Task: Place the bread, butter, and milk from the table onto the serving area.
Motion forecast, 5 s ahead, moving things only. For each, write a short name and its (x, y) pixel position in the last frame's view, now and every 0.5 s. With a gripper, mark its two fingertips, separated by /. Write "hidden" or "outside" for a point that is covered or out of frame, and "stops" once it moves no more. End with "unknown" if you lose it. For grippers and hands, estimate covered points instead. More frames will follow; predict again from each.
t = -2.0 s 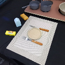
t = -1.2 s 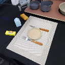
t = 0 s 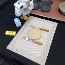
golden bread loaf: (24, 17) (24, 17) (25, 17) (25, 16) (27, 12) (29, 12) (30, 18) (32, 25) (34, 30) (36, 32) (36, 33)
gripper: (23, 18)/(28, 14) (23, 19)/(28, 16) (24, 19)/(28, 16) (25, 18)/(28, 16) (26, 14)/(30, 12) (28, 14)/(33, 12) (29, 20)/(34, 18) (30, 27)/(36, 25) (32, 31)/(37, 29) (34, 34)/(39, 32) (35, 34)/(41, 32)

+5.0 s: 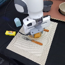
gripper: (35, 34)/(41, 32) (31, 30)/(40, 27) (23, 27)/(33, 24) (16, 27)/(25, 24) (12, 28)/(20, 24) (10, 31)/(16, 24) (9, 34)/(12, 26) (11, 36)/(12, 29) (11, 37)/(13, 29) (11, 36)/(12, 31) (11, 35)/(11, 31)

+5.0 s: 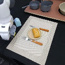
yellow butter pack: (10, 33) (11, 31) (14, 33) (18, 37) (21, 41) (26, 45) (28, 46) stops
gripper: (11, 35)/(11, 31) (10, 31)/(11, 28) (13, 31)/(14, 28) (16, 36)/(17, 32) (22, 42)/(22, 38) (27, 46)/(28, 42) (29, 47)/(30, 44) (28, 49)/(32, 40) (24, 43)/(28, 34) (21, 37)/(25, 29) (18, 31)/(22, 23)

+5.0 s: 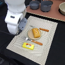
light blue milk carton: hidden (18, 22) (18, 22) (18, 22) (18, 22) (18, 22) (18, 22) (18, 21) (22, 18) (29, 13) (34, 12)
gripper: (18, 31)/(22, 23) (16, 24)/(20, 17) (17, 19)/(18, 12) (18, 19)/(17, 12) (18, 20)/(17, 14) (18, 22)/(17, 15) (19, 23)/(17, 17) (19, 23)/(18, 18) (23, 18)/(22, 14) (30, 10)/(29, 7) (35, 10)/(34, 7)

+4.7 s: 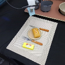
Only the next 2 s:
light blue milk carton: (31, 11) (36, 12) (39, 16) (39, 19) (38, 20)
gripper: (32, 10)/(31, 7) (37, 11)/(36, 8) (41, 15)/(39, 12) (40, 19)/(39, 15) (39, 20)/(38, 16)

